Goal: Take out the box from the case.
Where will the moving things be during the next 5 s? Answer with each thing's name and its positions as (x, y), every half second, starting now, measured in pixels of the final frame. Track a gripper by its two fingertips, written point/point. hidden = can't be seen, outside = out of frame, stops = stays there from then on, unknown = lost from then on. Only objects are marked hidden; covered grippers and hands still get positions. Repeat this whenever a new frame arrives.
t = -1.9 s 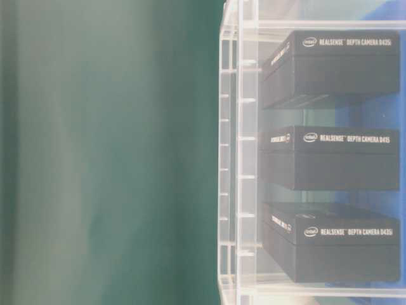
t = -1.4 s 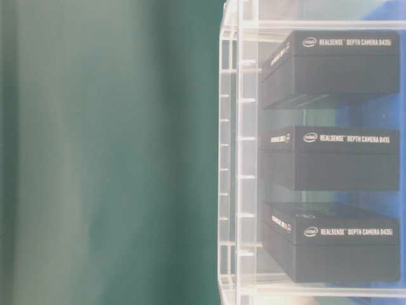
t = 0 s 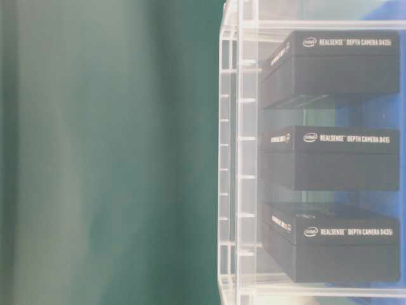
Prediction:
robot's right gripper: outside outside outside outside outside outside outside outside outside (181, 89)/(190, 16) (183, 170)/(195, 99)

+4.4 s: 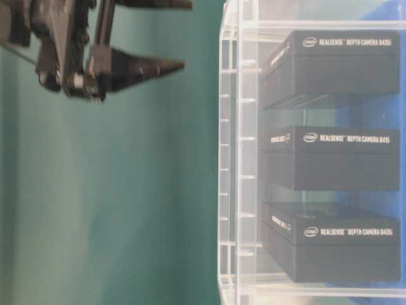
robot's right gripper: (180, 74)/(189, 1) (183, 159)/(194, 87) (182, 198)/(197, 125) (185, 200)/(199, 127) (185, 200)/(199, 127) (196, 203)/(209, 129) (222, 206)/(232, 133) (252, 199)/(260, 126) (273, 198)/(282, 126) (295, 204)/(304, 131) (299, 186)/(305, 133)

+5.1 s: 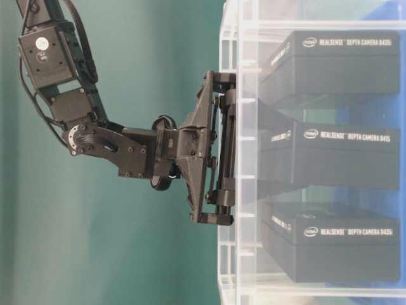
black RealSense D415 box: (330, 155) (312, 158) (265, 165) (201, 163) (162, 155) (145, 151) (141, 151) (141, 149) (142, 147) (142, 145) (131, 141)
robot's right gripper: (299, 186)/(305, 133) (287, 190)/(292, 137) (237, 196)/(241, 142) (175, 192)/(180, 137) (134, 185)/(139, 130) (112, 181)/(118, 126) (112, 180)/(118, 125) (111, 180)/(117, 125) (112, 180)/(117, 125) (113, 177)/(117, 121) (98, 179)/(103, 116)

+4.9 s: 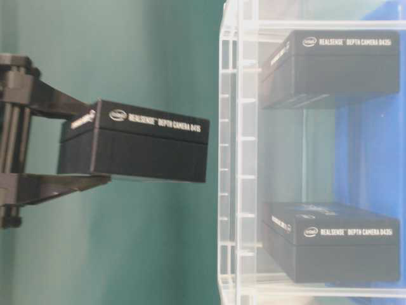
black RealSense D415 box: (133, 142) (117, 133) (89, 104) (85, 85) (85, 82) (147, 87) (261, 92) (362, 94) (396, 100) (405, 127) (405, 127)
robot's right gripper: (103, 179)/(108, 118) (76, 186)/(82, 108) (43, 180)/(53, 77) (27, 170)/(38, 56) (29, 170)/(40, 58) (77, 184)/(83, 71) (186, 204)/(187, 88) (340, 196)/(338, 76) outside outside outside

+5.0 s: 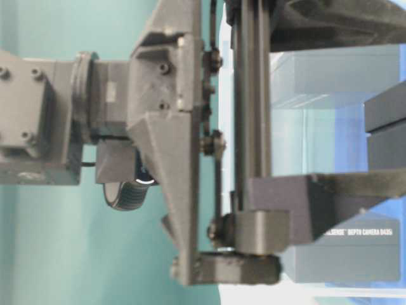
robot's left gripper: outside outside outside outside outside outside outside outside outside (140, 299)/(135, 233) (148, 256)/(142, 191)
robot's right gripper: outside (233, 167)/(235, 21) (147, 140)/(147, 2) (128, 34)/outside outside outside outside outside outside outside outside

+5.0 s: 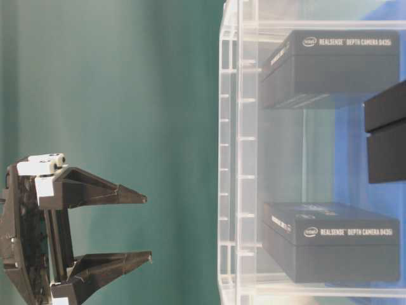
robot's left gripper: (148, 256)/(142, 191) (149, 256)/(143, 190) (149, 256)/(143, 190) (149, 256)/(143, 190) (183, 262)/(180, 194) (224, 262)/(220, 196) (257, 258)/(253, 192) (275, 266)/(273, 199) (298, 262)/(295, 196) (300, 258)/(296, 197) (297, 258)/(293, 202)

